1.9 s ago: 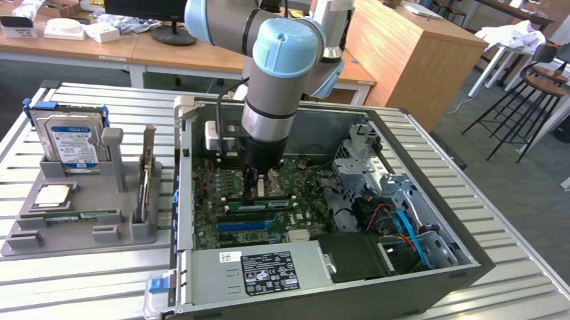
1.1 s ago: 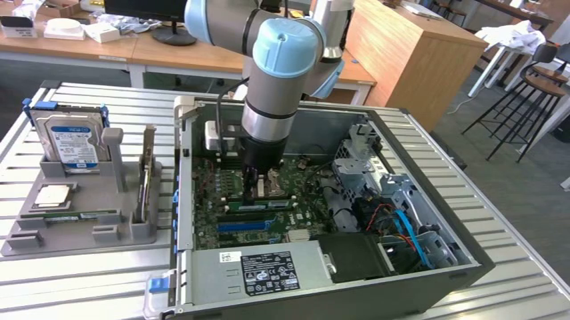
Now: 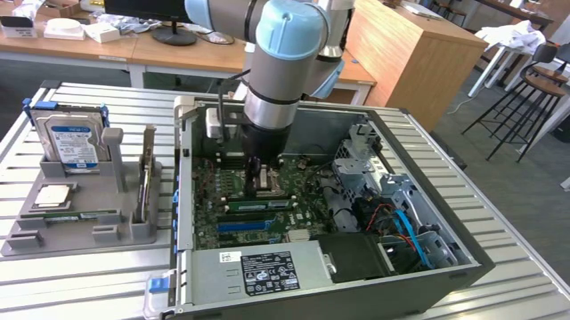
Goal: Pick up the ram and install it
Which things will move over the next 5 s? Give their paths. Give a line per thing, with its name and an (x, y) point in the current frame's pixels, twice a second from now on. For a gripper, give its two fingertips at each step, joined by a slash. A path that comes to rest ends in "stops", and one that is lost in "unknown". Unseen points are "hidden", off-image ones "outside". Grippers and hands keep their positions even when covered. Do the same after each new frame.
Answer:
gripper: (249, 194)/(249, 194) (250, 188)/(250, 188) (252, 182)/(252, 182) (253, 176)/(253, 176) (254, 172)/(254, 172) (255, 164)/(255, 165) (256, 162)/(256, 162) (256, 162)/(256, 162) (259, 162)/(259, 162) (265, 162)/(265, 162) (270, 162)/(270, 162)

